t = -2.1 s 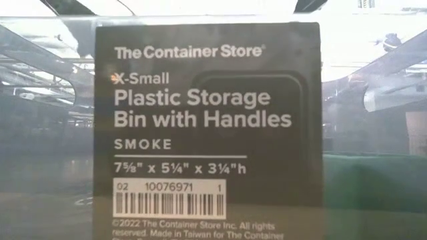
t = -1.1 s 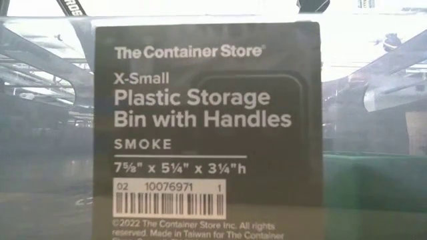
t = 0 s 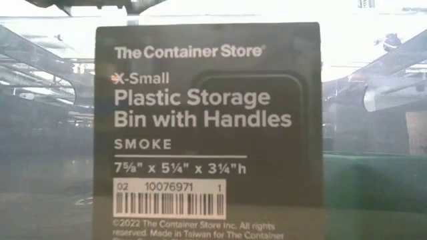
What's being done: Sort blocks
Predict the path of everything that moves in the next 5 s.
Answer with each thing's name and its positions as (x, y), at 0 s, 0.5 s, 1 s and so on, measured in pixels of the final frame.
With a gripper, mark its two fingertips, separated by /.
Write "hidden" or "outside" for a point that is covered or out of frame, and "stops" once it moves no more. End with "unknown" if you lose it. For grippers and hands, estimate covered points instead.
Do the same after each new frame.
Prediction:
smoke plastic storage bin: (210, 143) (210, 143) (210, 143) (210, 143) (210, 143) (210, 143) (210, 143) (210, 143) (212, 141) (216, 140) (219, 145)

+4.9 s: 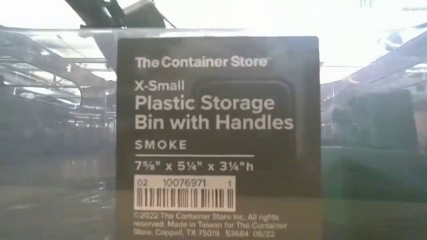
left gripper: (167, 110)/(197, 103) (167, 137)/(197, 133) (170, 139)/(200, 136) (169, 134)/(199, 131) (167, 120)/(197, 117) outside outside outside outside outside outside

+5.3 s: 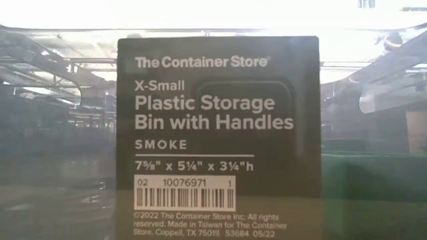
left gripper: outside outside outside outside (167, 93)/(193, 87) (167, 120)/(197, 117) (167, 139)/(197, 136) (166, 137)/(196, 134) (164, 123)/(194, 120) outside outside

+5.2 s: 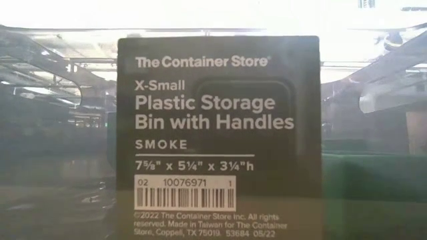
green block: hidden hidden hidden hidden hidden hidden hidden (93, 163) (87, 165) (79, 166) (72, 168)
left gripper: outside outside outside outside outside (121, 20)/(129, 17) (100, 46)/(117, 37) (80, 117)/(116, 115) (83, 134)/(124, 134) (91, 135)/(133, 135) (99, 136)/(142, 136)
right gripper: outside outside outside outside outside outside (279, 23)/(288, 23) (256, 85)/(285, 85) (249, 101)/(283, 101) stops

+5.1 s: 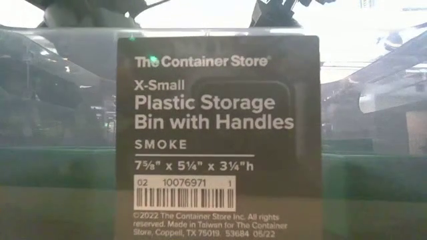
left gripper: (100, 137)/(143, 137) (118, 113)/(155, 110) (136, 89)/(167, 84) (150, 70)/(177, 63) outside outside outside outside outside outside outside
right gripper: (247, 103)/(280, 103) (256, 70)/(281, 70) (265, 36)/(281, 36) (272, 9)/(282, 9) outside outside outside outside outside outside outside

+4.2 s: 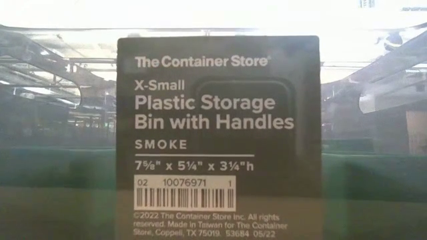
left gripper: outside outside outside (147, 41)/(160, 39) (129, 71)/(150, 63) (97, 108)/(131, 102) (79, 116)/(119, 118) (73, 110)/(113, 120) (80, 103)/(119, 111) (110, 83)/(140, 77) outside

